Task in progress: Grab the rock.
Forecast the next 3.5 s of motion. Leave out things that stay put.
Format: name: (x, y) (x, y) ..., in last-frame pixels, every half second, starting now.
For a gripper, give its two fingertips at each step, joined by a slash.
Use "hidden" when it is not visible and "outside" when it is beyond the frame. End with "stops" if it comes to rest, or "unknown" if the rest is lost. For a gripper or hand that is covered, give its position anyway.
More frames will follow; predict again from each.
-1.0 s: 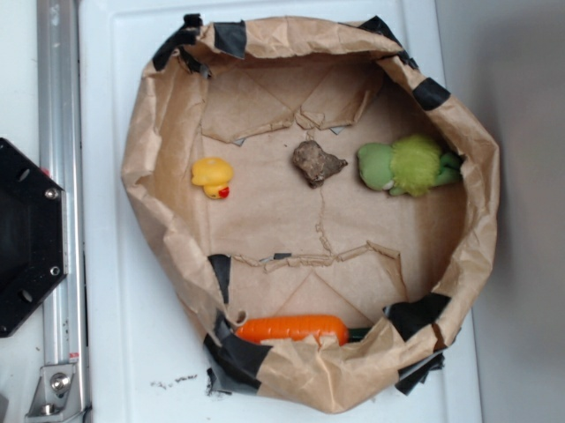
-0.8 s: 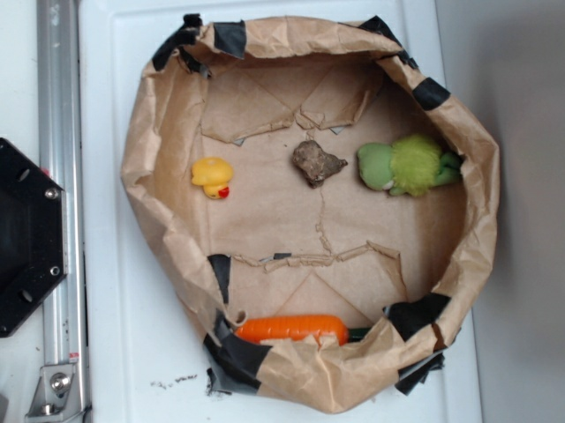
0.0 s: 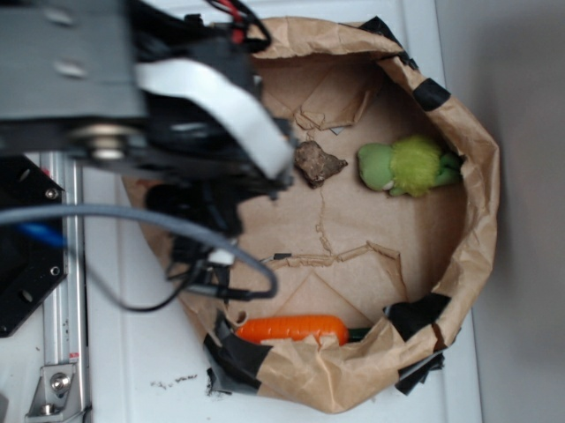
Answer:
green plush toy: (407, 166) (407, 166) (407, 166) (409, 173) (411, 180) (409, 180) (407, 173) (407, 173)
robot's right gripper: (234, 108)/(223, 208) (286, 96)/(275, 176) (331, 112)/(318, 185) (360, 123)/(348, 183) (353, 141)/(347, 174) (339, 130)/(327, 194) (324, 128)/(312, 192) (323, 131)/(314, 179)

